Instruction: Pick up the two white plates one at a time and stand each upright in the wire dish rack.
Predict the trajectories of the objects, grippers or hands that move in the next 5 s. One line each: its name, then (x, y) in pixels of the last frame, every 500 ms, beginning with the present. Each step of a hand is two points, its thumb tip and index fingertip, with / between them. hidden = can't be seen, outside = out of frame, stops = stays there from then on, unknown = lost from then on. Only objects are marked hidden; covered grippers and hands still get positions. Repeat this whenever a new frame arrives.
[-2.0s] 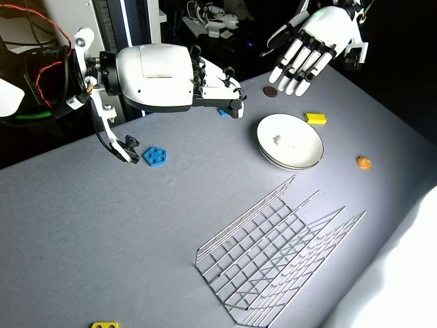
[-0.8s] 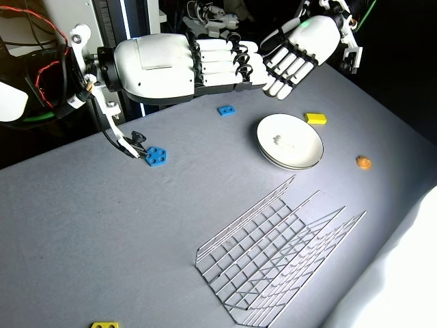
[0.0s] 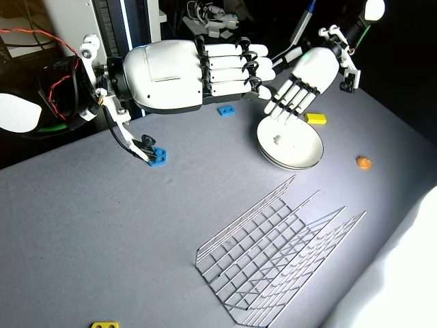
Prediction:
white plate: (290, 141) (290, 141) (290, 141) (289, 142) (288, 143) (286, 145) (283, 148) stops
left robot hand: (213, 77)/(267, 51) (214, 72)/(268, 45) (214, 70)/(267, 42) (218, 80)/(269, 51) (222, 90)/(271, 60) (223, 104)/(273, 74) (221, 124)/(277, 98) (223, 139)/(282, 115) (232, 148)/(287, 126) (243, 155)/(291, 135) (254, 163)/(295, 144)
right robot hand: (268, 70)/(266, 112) (274, 81)/(274, 121) (283, 88)/(285, 127) (281, 92)/(283, 129) (278, 95)/(280, 132) (275, 98)/(276, 135) (270, 100)/(271, 139) stops

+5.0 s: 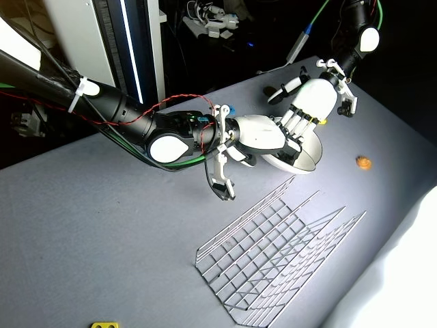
white plate: (283, 149) (281, 147) (279, 145) (277, 143) (274, 137) (265, 136) (263, 135) (269, 148) (278, 170) (290, 190) (295, 200)
left robot hand: (254, 163)/(295, 144) (255, 159)/(291, 139) (255, 155)/(287, 135) (256, 150)/(283, 130) (258, 137)/(286, 122) (254, 135)/(281, 122) (254, 127)/(281, 120) (260, 131)/(291, 130) (271, 144)/(307, 147) (287, 163)/(326, 167) (290, 171)/(328, 186)
right robot hand: (269, 102)/(270, 140) (274, 87)/(280, 126) (280, 73)/(289, 113) (285, 59)/(298, 99) (296, 57)/(314, 97) (298, 64)/(318, 105) (301, 66)/(321, 106) (300, 66)/(320, 105) (296, 66)/(317, 106) (290, 77)/(313, 113) (287, 82)/(304, 120)

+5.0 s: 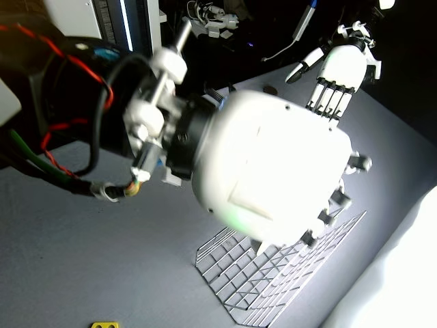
white plate: (295, 200) (298, 208) (295, 231) (295, 242) (286, 248) (280, 255) (277, 260) (281, 258) (286, 260) (281, 257) (280, 256)
left robot hand: (290, 171)/(328, 186) (290, 183)/(320, 202) (287, 205)/(317, 221) (290, 215)/(317, 232) (285, 218)/(307, 238) (277, 227)/(300, 249) (276, 234)/(298, 254) (290, 223)/(318, 258) (314, 217)/(364, 287) (320, 145)/(420, 213) (281, 123)/(383, 145)
right robot hand: (287, 82)/(304, 120) (281, 85)/(294, 128) (281, 89)/(295, 132) (283, 95)/(299, 137) (283, 96)/(297, 137) (285, 96)/(299, 138) (288, 100)/(305, 141) stops

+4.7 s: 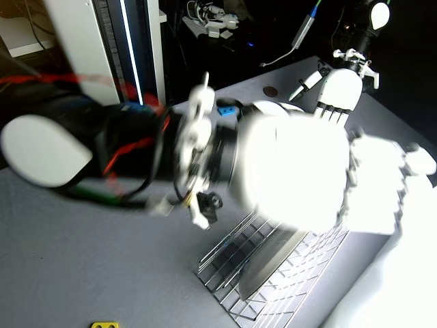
white plate: hidden (292, 143) (295, 144) (300, 145) (303, 144) (305, 144) (303, 143) (302, 143) (301, 142) (290, 145) (277, 142)
left robot hand: (305, 115)/(433, 164) (265, 129)/(349, 132) (244, 144)/(311, 122) (250, 153)/(309, 127) (263, 155)/(313, 132) (270, 153)/(317, 137) (274, 149)/(313, 136) (278, 145)/(310, 135) (282, 141)/(307, 133) (272, 141)/(298, 135) (262, 136)/(288, 131)
right robot hand: (290, 100)/(306, 141) (288, 100)/(303, 142) (286, 101)/(302, 142) (285, 101)/(302, 142) (285, 101)/(303, 142) (285, 101)/(304, 142) (285, 101)/(304, 142) (286, 100)/(304, 142) (286, 100)/(305, 142) (285, 92)/(302, 136) (286, 85)/(305, 130)

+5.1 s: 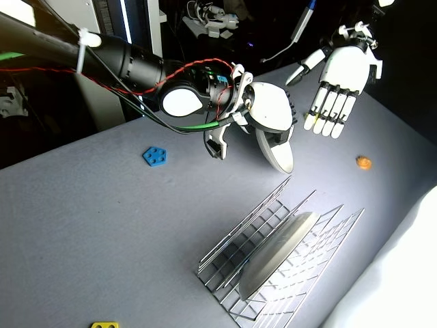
white plate: (280, 256) (280, 256) (280, 256) (280, 256) (280, 256) (280, 256) (280, 257) (281, 257) (281, 258) (284, 262) (290, 267)
white plate: (274, 140) (264, 135) (260, 137) (274, 137) (285, 141) (290, 153) (290, 166) (287, 180) (285, 194) (283, 205) (282, 215)
left robot hand: (259, 134)/(286, 128) (255, 124)/(283, 123) (254, 122)/(281, 124) (266, 118)/(295, 122) (276, 119)/(307, 125) (284, 127)/(315, 135) (286, 139)/(316, 149) (284, 154)/(312, 167) (282, 169)/(308, 185) (282, 178)/(306, 197) (284, 184)/(305, 204)
right robot hand: (287, 84)/(307, 129) (288, 82)/(309, 127) (288, 82)/(309, 127) (295, 81)/(316, 128) (298, 81)/(318, 128) (295, 81)/(316, 128) (293, 82)/(314, 128) stops

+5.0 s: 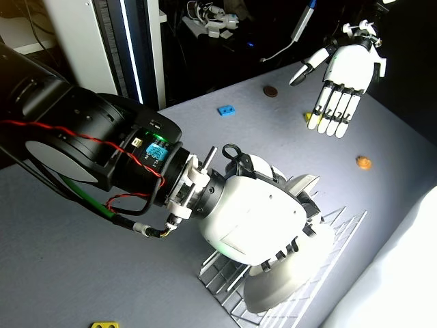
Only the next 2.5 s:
left robot hand: (284, 184)/(305, 204) (292, 180)/(322, 206) (307, 171)/(349, 210) (303, 152)/(371, 180) (295, 140)/(379, 155) (273, 154)/(341, 152)
right robot hand: (290, 84)/(311, 128) (290, 84)/(311, 128) (290, 84)/(311, 128) (286, 80)/(305, 124) (282, 77)/(299, 119) (280, 77)/(294, 115)

